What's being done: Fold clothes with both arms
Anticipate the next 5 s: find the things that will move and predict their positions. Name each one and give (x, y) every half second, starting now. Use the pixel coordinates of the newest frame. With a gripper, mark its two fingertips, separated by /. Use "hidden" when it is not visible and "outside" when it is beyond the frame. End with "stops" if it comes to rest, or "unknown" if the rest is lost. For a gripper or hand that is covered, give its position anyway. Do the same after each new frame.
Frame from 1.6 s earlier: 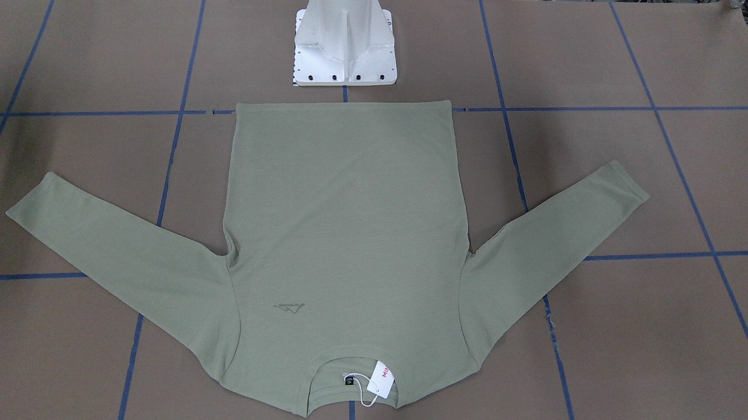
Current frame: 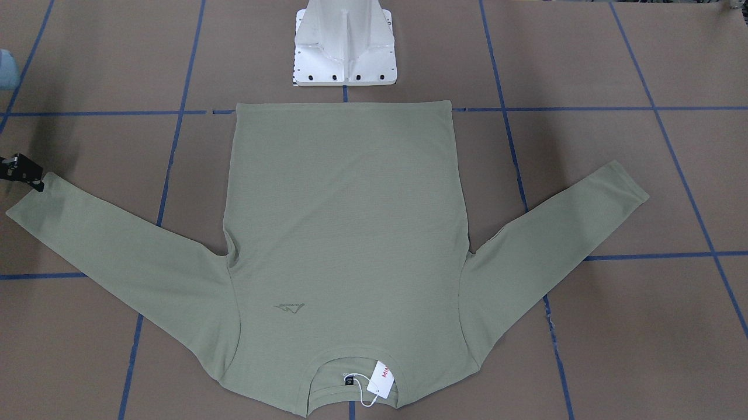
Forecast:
green long-sleeved shirt: (341, 253) (341, 253) (341, 253) (341, 253) (341, 253) (341, 253) (342, 253) (345, 254) (351, 255) (363, 255) (369, 254)
robot's right gripper: (42, 189)/outside (43, 192)/outside (49, 192)/(6, 198) (52, 192)/(13, 198) (47, 194)/(24, 198) (45, 195)/(41, 196) (52, 196)/(50, 196) (66, 207)/(64, 207) (120, 219)/(118, 220) (218, 229)/(216, 230) (333, 220)/(331, 221)

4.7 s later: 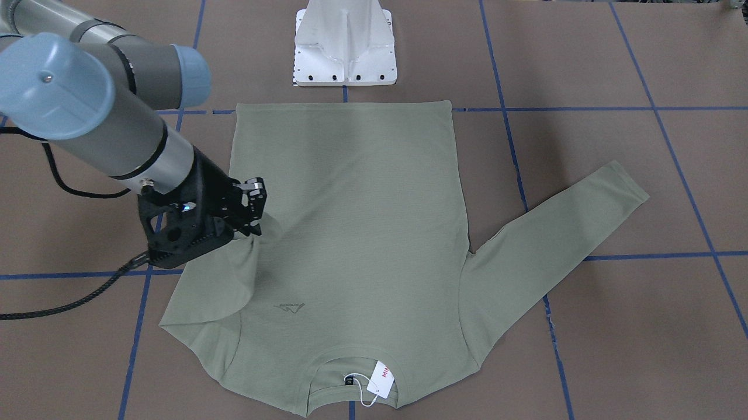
robot's left gripper: outside outside outside outside outside outside outside (738, 203)/(699, 199) (667, 172)/(635, 173) (640, 170)/(609, 176) (645, 172)/(614, 180)
robot's right gripper: (258, 231)/(255, 232) (373, 206)/(370, 207) (426, 178)/(424, 179) (427, 191)/(425, 192) (464, 184)/(458, 187) (484, 169)/(451, 187) (454, 180)/(411, 194) (341, 192)/(293, 198) (220, 187)/(169, 195) (154, 189)/(101, 198) (148, 188)/(94, 197)

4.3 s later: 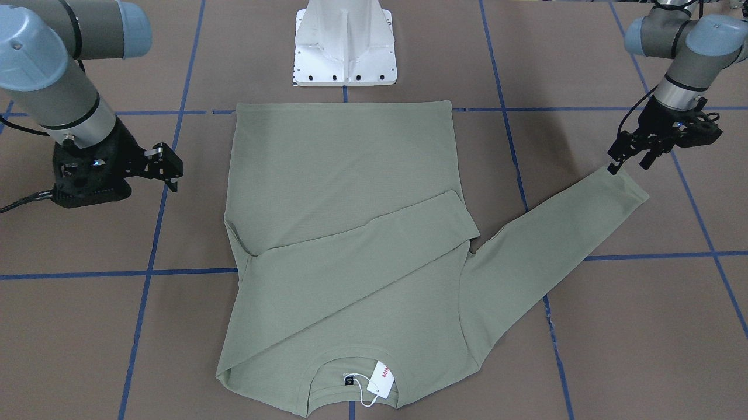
robot's right gripper: (178, 188)/(125, 197) (149, 189)/(95, 198) stops

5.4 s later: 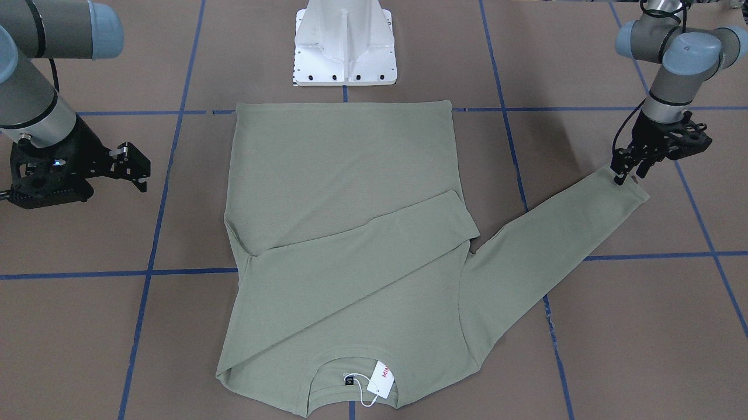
green long-sleeved shirt: (373, 252) (373, 252) (373, 252) (373, 252) (373, 252) (373, 252) (372, 252) (366, 253) (360, 254) (353, 255) (346, 253)
robot's left gripper: (637, 178)/(618, 184) (644, 173)/(613, 183) (644, 173)/(613, 183) (644, 174)/(614, 184) (637, 179)/(617, 185) (625, 182)/(624, 182) (611, 176)/(610, 176) (568, 186)/(567, 186) (517, 224)/(516, 224) (397, 233)/(395, 233) (270, 181)/(268, 181)
robot's right gripper: (144, 188)/(90, 197) (143, 188)/(89, 197) (142, 188)/(88, 197) (142, 189)/(88, 197) (141, 189)/(86, 198) (139, 189)/(84, 198) (130, 187)/(76, 194) (109, 173)/(55, 179) (84, 165)/(29, 169) (78, 162)/(25, 166) (76, 163)/(22, 166)

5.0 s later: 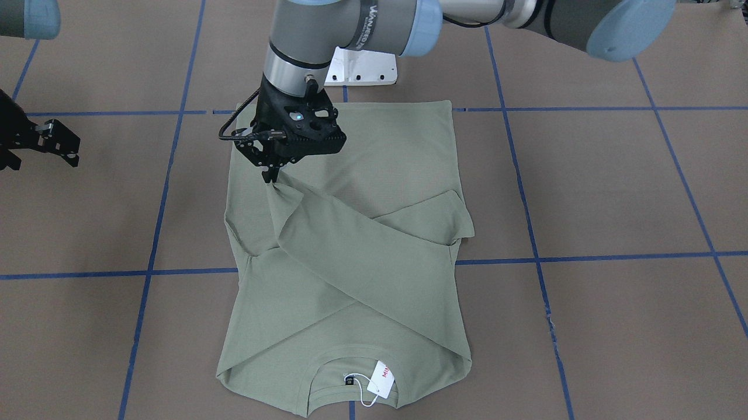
robot's left gripper: (272, 179)/(271, 180) (264, 196)/(263, 196) (230, 170)/(219, 171) (305, 180)/(261, 180) (392, 167)/(349, 164) (458, 151)/(416, 147) (476, 143)/(435, 139) (475, 139)/(433, 135) stops
robot's right gripper: (76, 163)/(23, 166) (75, 164)/(22, 167) (78, 167)/(25, 170) (87, 165)/(35, 169) (128, 162)/(81, 166) (194, 147)/(151, 148) (248, 117)/(210, 115) (255, 114)/(218, 111) (254, 113)/(221, 111) (250, 113)/(228, 112) (250, 113)/(229, 112)

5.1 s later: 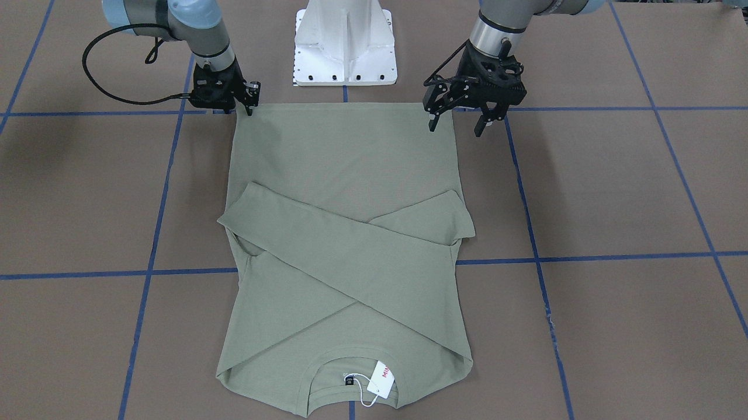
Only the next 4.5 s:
green long-sleeved shirt: (346, 253) (346, 253) (346, 253) (346, 253) (346, 253) (346, 253) (346, 253) (346, 253) (345, 244) (345, 234)
robot's left gripper: (474, 136)/(433, 130) (474, 136)/(433, 130) (475, 136)/(434, 132) (457, 113)/(422, 113) (457, 102)/(424, 106) (460, 106)/(430, 110) (458, 109)/(433, 113) (452, 111)/(438, 113) (443, 109)/(443, 109) (444, 87)/(443, 87)
robot's right gripper: (250, 113)/(229, 112) (243, 113)/(238, 112) (244, 110)/(242, 110) (247, 103)/(246, 103) (249, 99)/(248, 99) (250, 99)/(249, 99) (250, 99)/(249, 99) (249, 99)/(248, 99) (246, 96)/(245, 96) (241, 81)/(240, 81)

